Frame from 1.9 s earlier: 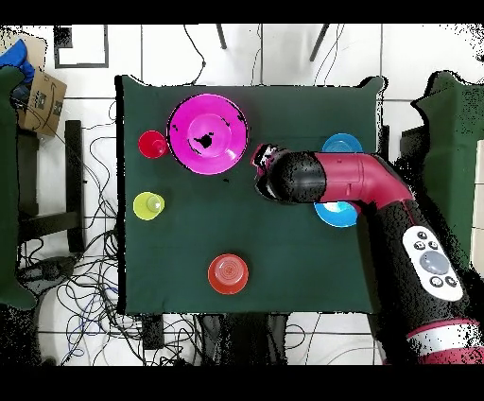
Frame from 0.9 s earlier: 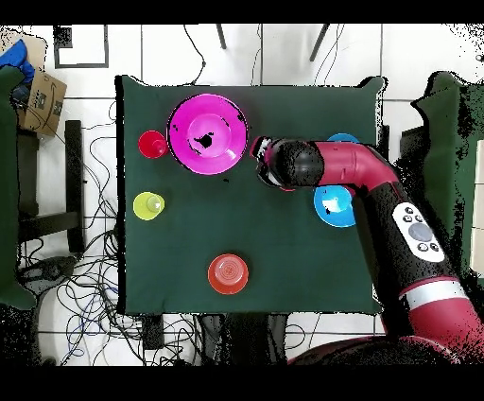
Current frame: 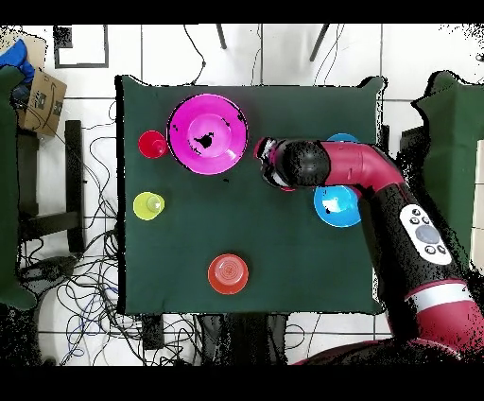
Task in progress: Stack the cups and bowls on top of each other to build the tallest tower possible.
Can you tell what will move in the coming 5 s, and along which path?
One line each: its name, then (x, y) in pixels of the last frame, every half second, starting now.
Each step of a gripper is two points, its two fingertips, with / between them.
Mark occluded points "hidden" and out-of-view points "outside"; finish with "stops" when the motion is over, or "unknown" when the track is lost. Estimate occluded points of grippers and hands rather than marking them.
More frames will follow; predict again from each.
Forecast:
gripper: (265, 147)/(279, 153) (272, 141)/(286, 148) (276, 143)/(290, 149) (288, 157)/(302, 163) (296, 165)/(309, 170) (288, 163)/(302, 168) (268, 161)/(282, 165) (255, 165)/(269, 168) (253, 170)/(267, 172) (262, 165)/(276, 167) (266, 157)/(281, 160)

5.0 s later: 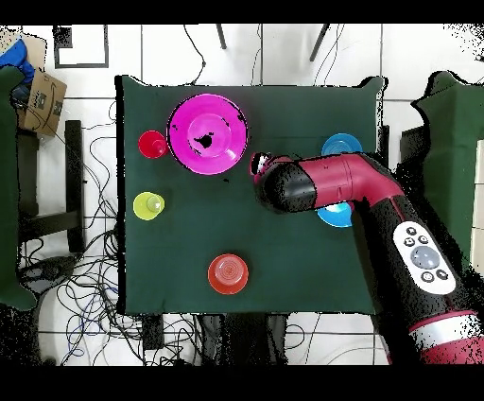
gripper: (266, 157)/(281, 160) (263, 157)/(278, 161) (263, 161)/(278, 164) (265, 166)/(280, 170) (266, 166)/(279, 170) (267, 157)/(280, 161) (272, 154)/(285, 158) (285, 156)/(285, 156) (287, 158)/(287, 158) (290, 158)/(290, 158) (287, 146)/(287, 146)

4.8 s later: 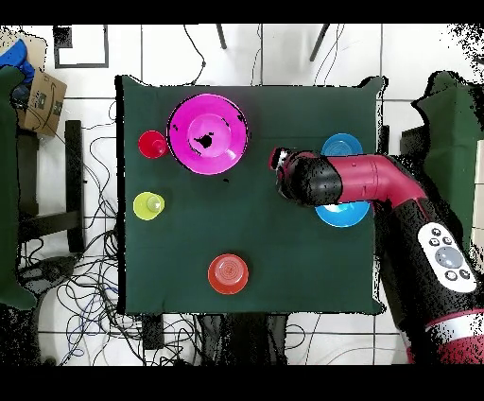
gripper: (290, 155)/(290, 155) (278, 137)/(278, 137) (254, 126)/(254, 126) (239, 118)/(239, 118) (238, 112)/(238, 112) (232, 109)/(232, 109) (223, 116)/(223, 116) (225, 115)/(225, 115) (233, 110)/(233, 110) (229, 113)/(229, 113) (221, 119)/(221, 119)

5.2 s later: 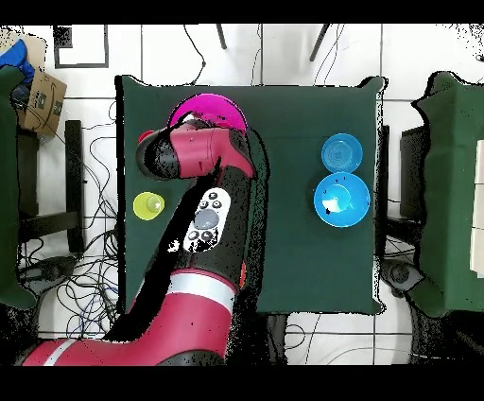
gripper: (214, 120)/(217, 122) (209, 114)/(221, 125) (213, 113)/(225, 124) (219, 112)/(230, 124) (220, 112)/(231, 123) (219, 110)/(230, 122) (222, 102)/(233, 114) (224, 95)/(236, 108) (246, 90)/(256, 106) (279, 80)/(287, 99) (293, 93)/(301, 111)

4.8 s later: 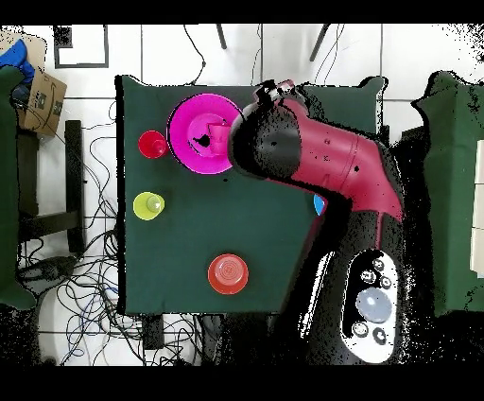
gripper: (293, 88)/(302, 106) (284, 101)/(293, 117) (268, 106)/(278, 121) (235, 107)/(247, 121) (213, 120)/(226, 133) (209, 130)/(222, 142) (204, 140)/(217, 152) (186, 151)/(199, 163) (180, 154)/(193, 166) (186, 153)/(198, 165) (183, 155)/(194, 167)

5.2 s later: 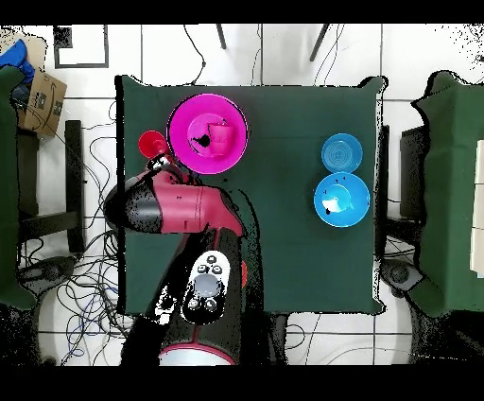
gripper: (180, 156)/(192, 168) (168, 162)/(179, 174) (168, 167)/(179, 179) (173, 172)/(184, 183) (175, 184)/(186, 195) (174, 196)/(184, 207) (159, 201)/(169, 212) (148, 198)/(159, 210) (143, 196)/(154, 206) (146, 200)/(157, 211) (147, 204)/(158, 214)

